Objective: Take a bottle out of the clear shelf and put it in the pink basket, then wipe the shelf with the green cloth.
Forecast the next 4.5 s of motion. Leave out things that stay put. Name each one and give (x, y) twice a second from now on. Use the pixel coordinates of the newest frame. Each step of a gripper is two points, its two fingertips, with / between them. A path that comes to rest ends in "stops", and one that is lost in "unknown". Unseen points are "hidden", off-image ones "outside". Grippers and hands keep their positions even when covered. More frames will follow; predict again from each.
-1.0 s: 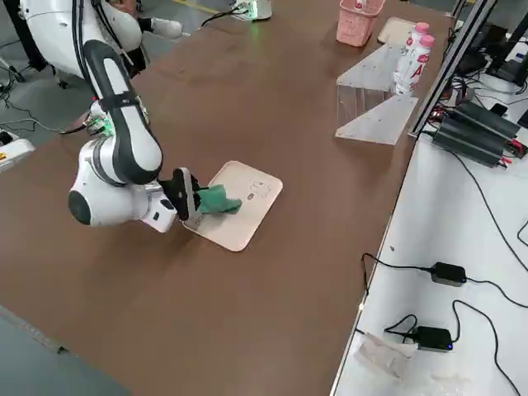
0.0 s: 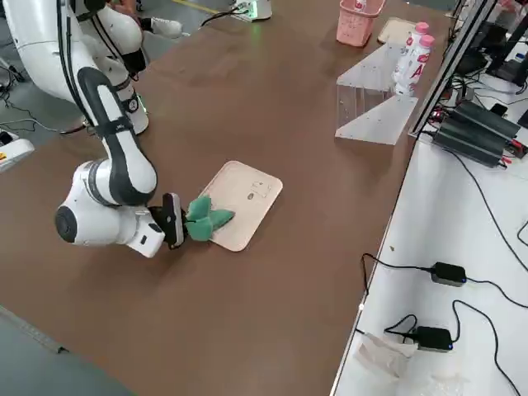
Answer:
robot's right gripper: (195, 225)/(195, 223) (205, 228)/(205, 221) (204, 241)/(200, 212) (199, 250)/(194, 219) (216, 240)/(207, 210) (265, 199)/(262, 170) (276, 97)/(286, 74) (259, 45)/(274, 27) (247, 34)/(270, 19) (249, 38)/(273, 23)

